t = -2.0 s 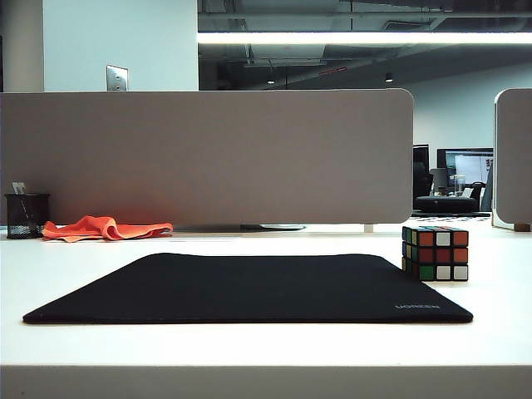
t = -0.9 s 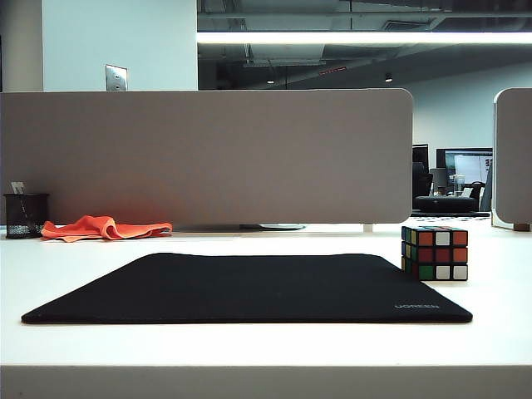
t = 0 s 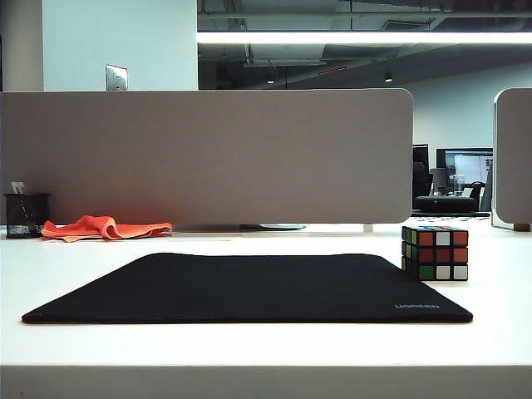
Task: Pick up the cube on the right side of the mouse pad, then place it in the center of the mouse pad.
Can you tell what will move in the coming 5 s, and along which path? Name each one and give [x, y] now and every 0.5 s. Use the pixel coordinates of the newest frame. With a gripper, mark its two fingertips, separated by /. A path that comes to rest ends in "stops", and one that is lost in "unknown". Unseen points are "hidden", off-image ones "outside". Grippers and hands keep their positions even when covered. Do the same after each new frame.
Rubik's cube: [435, 254] [435, 254] [435, 254] [435, 254] [435, 254] [435, 254] [435, 253] [435, 253] [426, 210] [378, 129] [299, 101]
robot's left gripper: outside [2, 65]/[13, 62] [22, 83]/[35, 80] stops
robot's right gripper: outside outside [430, 68]/[483, 92] [399, 178]/[461, 188] [411, 211]/[475, 218] [405, 238]/[468, 242] [403, 239]/[466, 243] [411, 238]/[456, 241] [412, 206]/[456, 210] [348, 68]/[386, 85] [279, 102]/[316, 116]

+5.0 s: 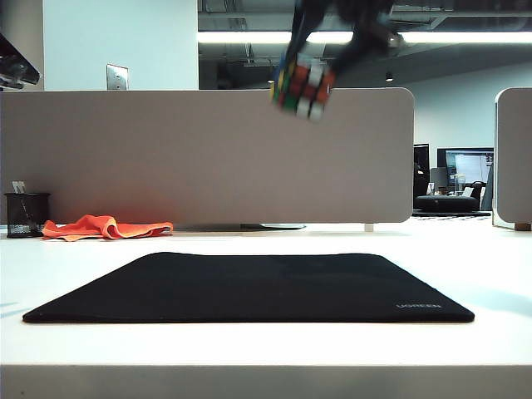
Rubik's cube: [303, 89] [283, 180] [282, 226] [269, 245] [266, 252] stops
robot's left gripper: [23, 83]/[36, 79] [21, 89]/[34, 85] [21, 90]/[34, 87] [20, 93]/[33, 89] [19, 94]/[32, 91] [19, 94]/[32, 90] [21, 91]/[33, 87] [21, 91]/[28, 88] outside outside outside
robot's right gripper: [283, 75]/[319, 91] [269, 190]/[306, 198] [262, 210]/[299, 217] [246, 225]/[284, 230] [242, 238]/[294, 243] [374, 94]/[377, 94] [441, 32]/[441, 32] [484, 64]/[484, 64] outside outside outside

